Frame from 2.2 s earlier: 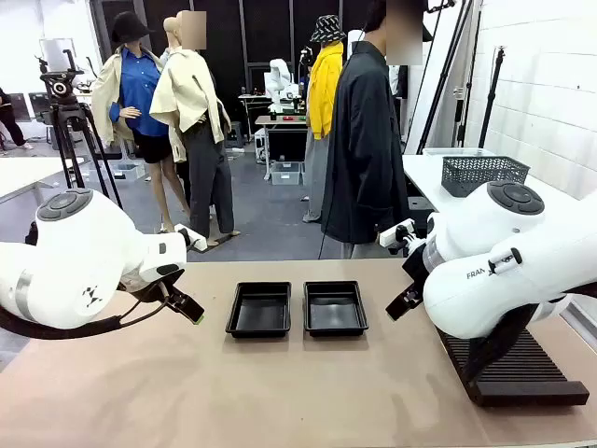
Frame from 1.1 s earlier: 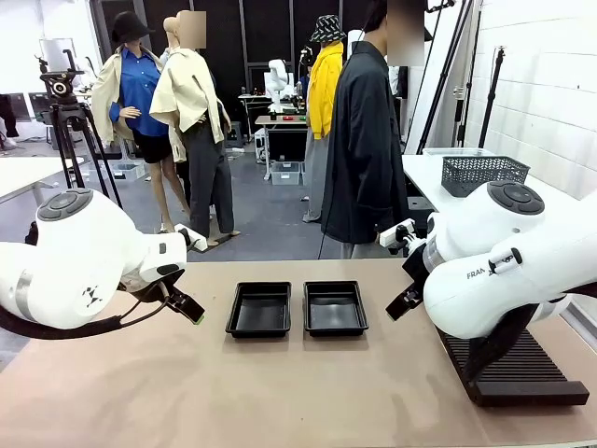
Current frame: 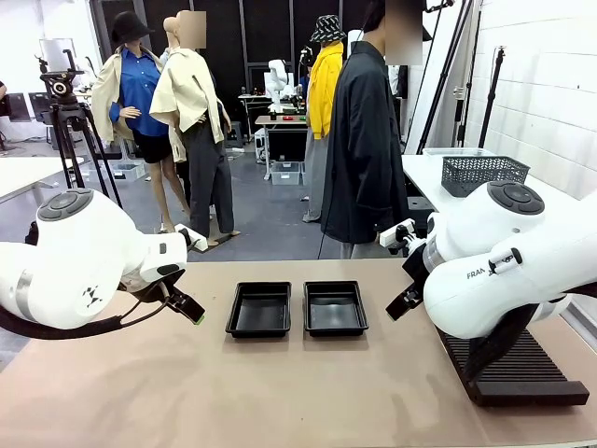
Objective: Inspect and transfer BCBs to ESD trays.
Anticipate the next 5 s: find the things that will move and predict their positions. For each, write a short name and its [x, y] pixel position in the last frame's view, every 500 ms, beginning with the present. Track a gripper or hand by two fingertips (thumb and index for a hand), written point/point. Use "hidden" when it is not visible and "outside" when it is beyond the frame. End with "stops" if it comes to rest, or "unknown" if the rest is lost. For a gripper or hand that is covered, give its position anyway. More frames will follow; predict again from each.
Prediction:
hand on the left: [393, 241]/[391, 250] [393, 241]/[391, 250] [393, 241]/[391, 250] [393, 241]/[391, 250] [393, 240]/[391, 250] [399, 234]/[396, 242] [441, 191]/[439, 199] [481, 160]/[482, 169] [484, 176]/[489, 183] [488, 167]/[492, 174] [489, 133]/[490, 138]
robot's left gripper: [199, 321]/[169, 302] [199, 321]/[169, 302] [199, 321]/[169, 302] [199, 321]/[169, 302] [199, 320]/[169, 302] [199, 294]/[169, 287] [184, 255]/[162, 269] [122, 198]/[114, 232] [40, 213]/[45, 250] [17, 235]/[28, 272] [19, 238]/[30, 275]
robot's right gripper: [421, 295]/[392, 315] [421, 295]/[392, 315] [421, 295]/[392, 315] [421, 295]/[392, 315] [422, 295]/[393, 315] [424, 270]/[395, 281] [431, 253]/[413, 243] [474, 235]/[474, 212] [521, 241]/[530, 216] [536, 244]/[551, 220] [536, 244]/[552, 221]

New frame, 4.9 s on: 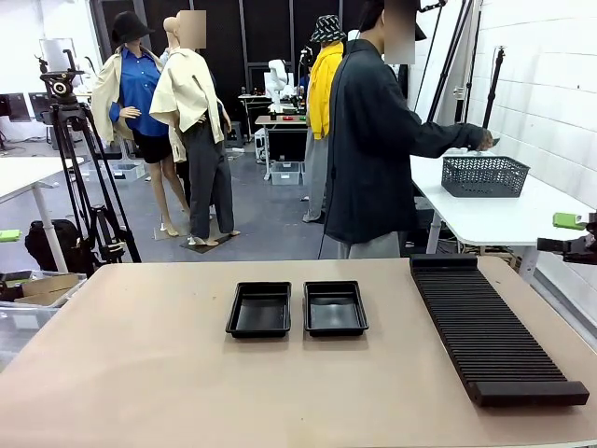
green circuit board: [490, 143] [482, 123] [477, 120] [475, 118] [474, 116] [474, 116] [476, 116] [476, 116] [477, 117] [468, 126] [437, 156]
hand on the left: [491, 139]/[492, 145] [482, 124]/[485, 129] [477, 123]/[482, 128] [477, 122]/[482, 126] [477, 118]/[483, 122] [477, 118]/[484, 120] [479, 118]/[486, 121] [479, 118]/[486, 121] [475, 121]/[482, 125] [463, 130]/[469, 134] [433, 153]/[436, 160]

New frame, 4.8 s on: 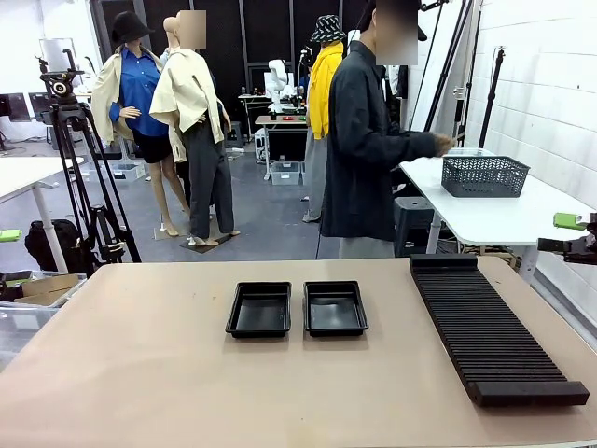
green circuit board: [453, 139] [413, 183] [442, 243] [468, 277] [471, 289] stops
hand on the left: [451, 139]/[454, 144] [406, 175]/[409, 183] [438, 230]/[444, 240] [464, 266]/[472, 275] [469, 278]/[476, 290] [472, 262]/[485, 265] [451, 214]/[463, 215] [420, 202]/[426, 206] [393, 220]/[394, 225] [366, 239]/[362, 244] [367, 246]/[362, 252]
hand on the right: outside [419, 173]/[423, 177] [419, 181]/[420, 186] [423, 184]/[426, 191] [425, 185]/[428, 192] [425, 185]/[430, 192] [425, 182]/[430, 189] [424, 180]/[428, 186] [422, 180]/[424, 186] stops
robot's right gripper: [536, 244]/[552, 221] [536, 244]/[552, 221] [536, 244]/[552, 221] [536, 244]/[552, 221] [536, 244]/[552, 221] [536, 244]/[552, 221] [536, 244]/[552, 221] [536, 244]/[551, 221] [524, 234]/[529, 218] [498, 238]/[499, 236] [483, 246]/[485, 255]

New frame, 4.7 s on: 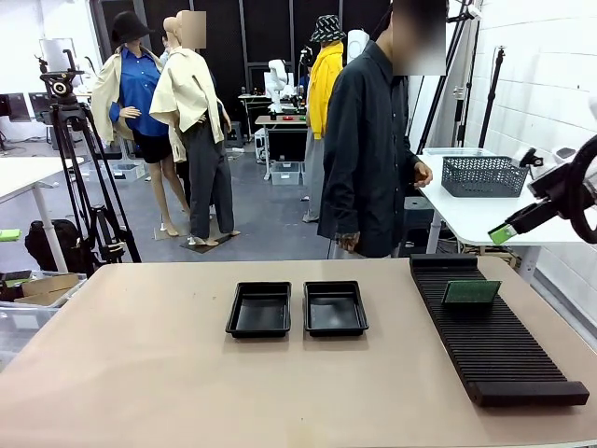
green circuit board: [471, 292] [471, 292] [471, 292] [471, 292] [471, 292] [471, 292] [471, 292] [471, 291] [471, 290] [473, 284] [475, 276]
hand on the left: [355, 246]/[350, 252] [375, 245]/[369, 252] [395, 244]/[389, 251] [423, 230]/[419, 238] [470, 177]/[474, 185] outside outside outside outside outside outside
hand on the right: [419, 179]/[418, 186] [420, 178]/[422, 182] [420, 177]/[427, 178] [421, 175]/[430, 175] outside [420, 167]/[427, 166] [423, 163]/[428, 163] outside outside outside outside
robot's right gripper: [490, 239]/[492, 242] [480, 252]/[483, 264] [478, 264]/[484, 281] [468, 267]/[475, 288] [469, 276]/[478, 298] [469, 278]/[478, 300] [470, 281]/[477, 298] [471, 287]/[473, 293] [471, 285]/[471, 286] [471, 285]/[471, 286] [474, 274]/[474, 275]

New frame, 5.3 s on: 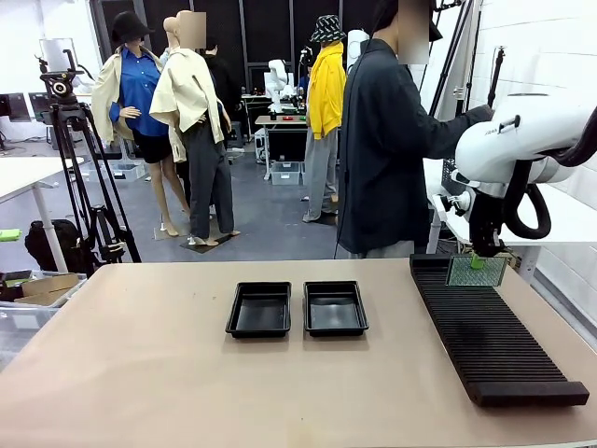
green circuit board: [477, 271] [477, 267] [467, 266] [444, 261] [409, 250] [374, 244] [340, 259] [310, 274] [291, 276] [274, 286] [260, 297]
robot's right gripper: [476, 266]/[476, 267] [478, 262]/[478, 262] [467, 255]/[467, 255] [441, 254]/[440, 254] [409, 235]/[409, 234] [380, 235]/[379, 235] [344, 250]/[343, 250] [313, 262]/[312, 262] [297, 263]/[296, 262] [280, 271]/[279, 271] [266, 286]/[265, 286]

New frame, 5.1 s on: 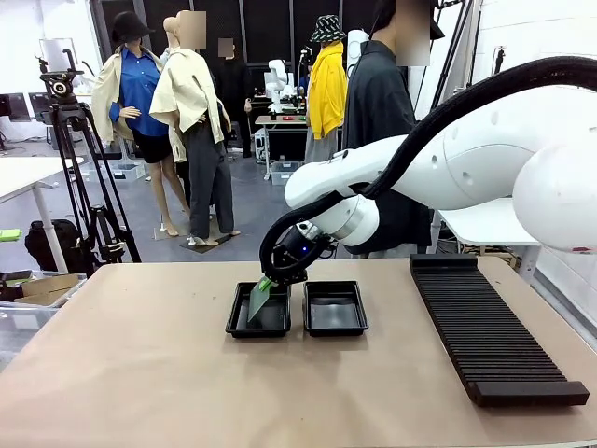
green circuit board: [257, 300] [255, 302] [255, 302] [255, 302] [255, 302] [256, 305] [258, 309] [263, 315] stops
hand on the left: outside outside outside outside outside outside outside [406, 229]/[399, 238] [382, 238]/[376, 245] [370, 237]/[365, 245] [379, 235]/[374, 243]
robot's right gripper: [264, 288]/[264, 287] [261, 289]/[261, 289] [261, 289]/[261, 289] [261, 289]/[260, 289] [261, 289]/[260, 289] [262, 291]/[261, 291] [263, 294]/[261, 292] [277, 292]/[260, 283] [290, 287]/[257, 271] stops

